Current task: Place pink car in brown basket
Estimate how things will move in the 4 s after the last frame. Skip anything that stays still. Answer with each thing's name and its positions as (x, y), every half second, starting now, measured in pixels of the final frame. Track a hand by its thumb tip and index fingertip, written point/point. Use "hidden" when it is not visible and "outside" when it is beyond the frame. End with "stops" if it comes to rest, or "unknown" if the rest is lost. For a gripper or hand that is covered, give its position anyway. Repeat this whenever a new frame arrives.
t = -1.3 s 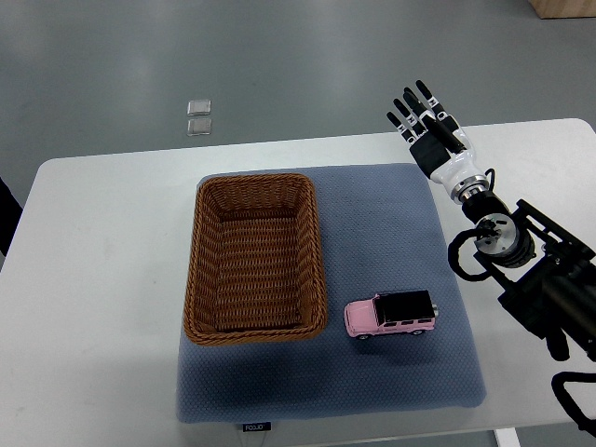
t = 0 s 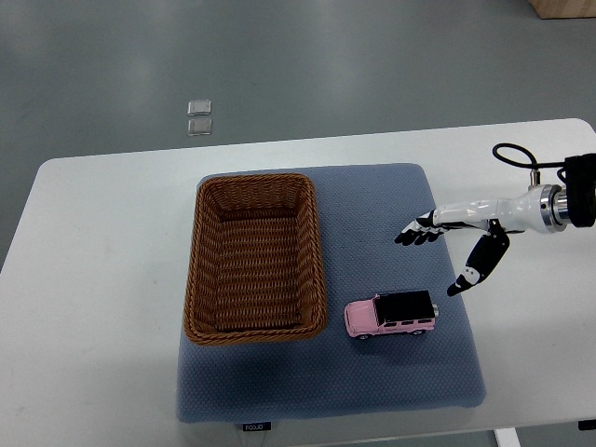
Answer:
pink toy car: (391, 314) (391, 314) (391, 314) (391, 315) (403, 236) (326, 240) (264, 246) (263, 259) (262, 266)
black and white robot hand: (449, 293)/(396, 241) (430, 330)/(381, 275) (413, 333)/(373, 289) (408, 326)/(378, 295) (423, 241)/(391, 212) (345, 244)/(316, 214) (282, 240)/(256, 207) (283, 209)/(257, 153) (328, 125)/(332, 66)

